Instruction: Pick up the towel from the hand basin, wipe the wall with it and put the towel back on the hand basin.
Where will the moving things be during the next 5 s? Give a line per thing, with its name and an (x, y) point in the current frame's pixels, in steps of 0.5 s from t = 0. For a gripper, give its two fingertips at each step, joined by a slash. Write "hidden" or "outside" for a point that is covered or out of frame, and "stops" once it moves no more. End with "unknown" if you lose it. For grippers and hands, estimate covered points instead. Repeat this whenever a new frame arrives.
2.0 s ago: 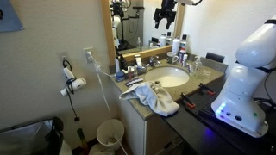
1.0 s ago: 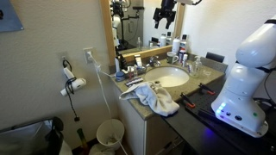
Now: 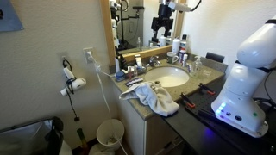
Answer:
light grey towel: (153, 98) (153, 98) (153, 98) (153, 98) (153, 98) (153, 97) (153, 97) (152, 95) (151, 77) (157, 46) (167, 22)
gripper: (165, 37)/(155, 38) (163, 55)/(152, 57) (160, 71)/(148, 74) (159, 83)/(148, 87) (156, 86)/(146, 89) (153, 84)/(147, 86) (148, 86)/(147, 87) (148, 84)/(146, 84) (152, 60)/(150, 60) (161, 26)/(159, 27) outside

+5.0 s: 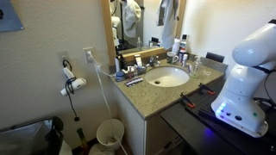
light grey towel: (167, 22) (183, 13) (198, 8) (211, 6) (205, 6) (210, 6) (216, 5) (224, 4) (223, 4) (221, 5) (221, 5)

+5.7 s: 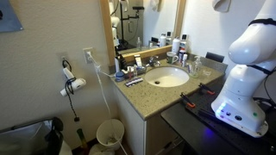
light grey towel: (221, 5) (223, 6) (224, 8) (223, 9) (223, 11) (220, 10) (222, 6) (218, 5) (215, 4) (217, 5) (219, 6)

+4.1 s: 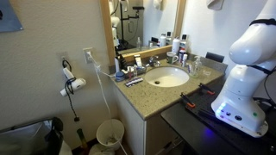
light grey towel: (215, 4) (217, 5) (220, 7) (220, 8) (219, 9) (218, 10) (212, 10) (205, 10) (196, 12) (184, 16) (176, 25)

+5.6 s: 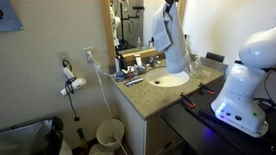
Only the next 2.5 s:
light grey towel: (171, 40) (162, 49) (155, 61) (148, 61) (145, 73) (142, 86)
gripper: (168, 11)/(167, 11) (160, 23)/(159, 23) (154, 35)/(153, 36) (147, 34)/(146, 35) (142, 36)/(141, 37) (144, 38)/(141, 41)

